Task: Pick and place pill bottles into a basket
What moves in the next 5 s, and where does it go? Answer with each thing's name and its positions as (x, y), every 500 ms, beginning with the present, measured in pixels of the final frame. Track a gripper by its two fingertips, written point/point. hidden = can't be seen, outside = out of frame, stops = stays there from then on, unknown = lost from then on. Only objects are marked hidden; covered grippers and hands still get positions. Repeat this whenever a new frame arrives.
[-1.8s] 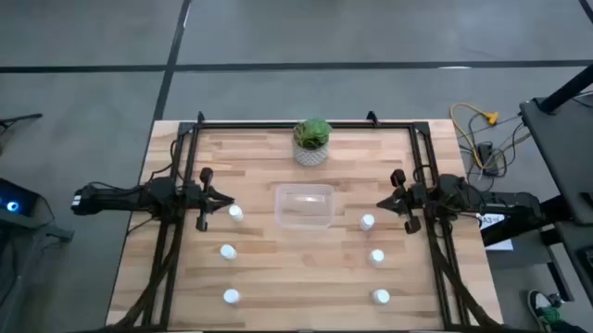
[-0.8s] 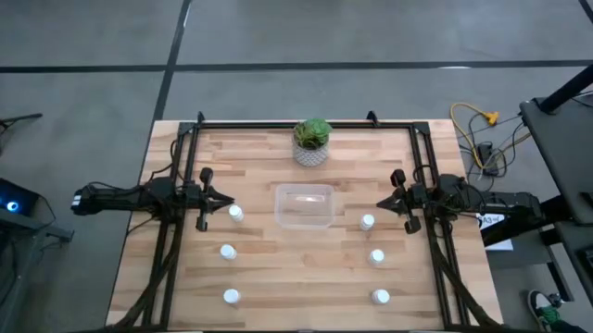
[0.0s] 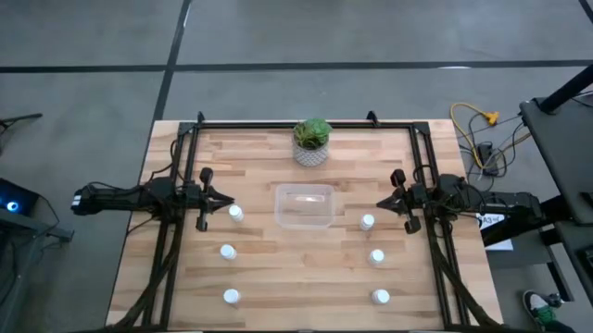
robot's right gripper: (376, 205)/(376, 205) (377, 205)/(377, 205) (419, 185)/(419, 185) (498, 156)/(498, 156) (443, 122)/(443, 122) (404, 148)/(404, 148) (389, 179)/(389, 179) (386, 200)/(386, 200) (379, 215)/(379, 215) (371, 222)/(371, 222) (371, 216)/(371, 216)

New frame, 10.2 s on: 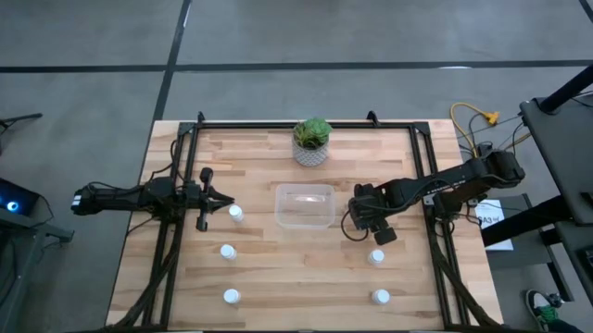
robot's right gripper: (367, 225)/(363, 217) (367, 225)/(364, 217) (360, 216)/(357, 208) (359, 204)/(356, 196) (339, 199)/(335, 190) (330, 193)/(326, 185) (326, 196)/(323, 189) stops

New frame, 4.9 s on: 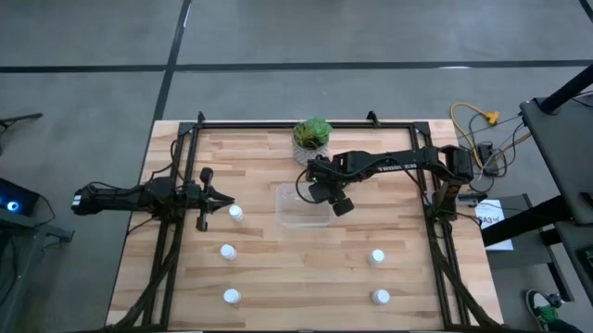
robot's right gripper: (325, 196)/(321, 189) (325, 196)/(321, 188) (325, 197)/(321, 188) (325, 197)/(321, 188) (325, 197)/(321, 187) (332, 199)/(327, 189) (342, 222)/(337, 211) (357, 249)/(352, 238) (369, 255)/(365, 243) (375, 259)/(372, 247) (377, 261)/(373, 250)

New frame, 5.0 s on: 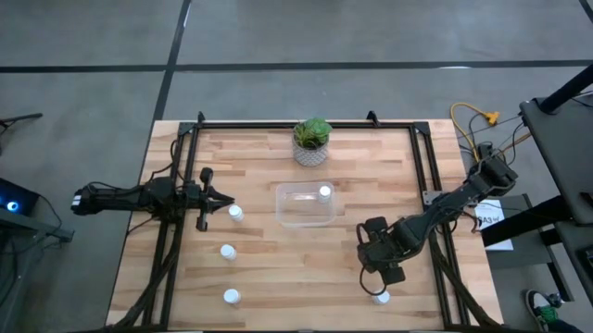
robot's right gripper: (377, 261)/(373, 250) (378, 264)/(374, 252) (377, 264)/(374, 253) (378, 264)/(374, 252) (378, 262)/(375, 250) (379, 260)/(376, 249) (377, 261)/(374, 250) (376, 262)/(373, 251) (376, 261)/(373, 252) (370, 253)/(368, 244) (355, 239)/(351, 230)

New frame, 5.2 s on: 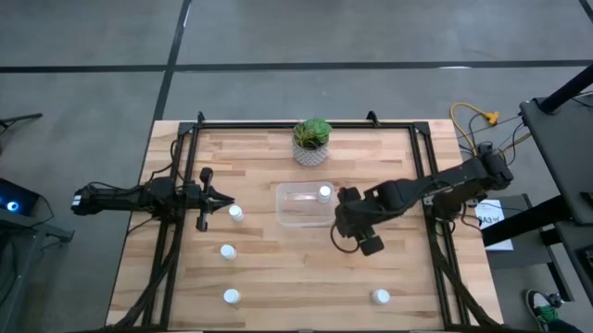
robot's right gripper: (349, 233)/(345, 224) (334, 215)/(330, 206) (328, 210)/(325, 202) (325, 211)/(321, 203) (326, 211)/(322, 203) (327, 213)/(323, 205) (327, 213)/(323, 204) (328, 213)/(323, 204) (328, 213)/(323, 204) (325, 213)/(320, 203) (315, 212)/(310, 202)

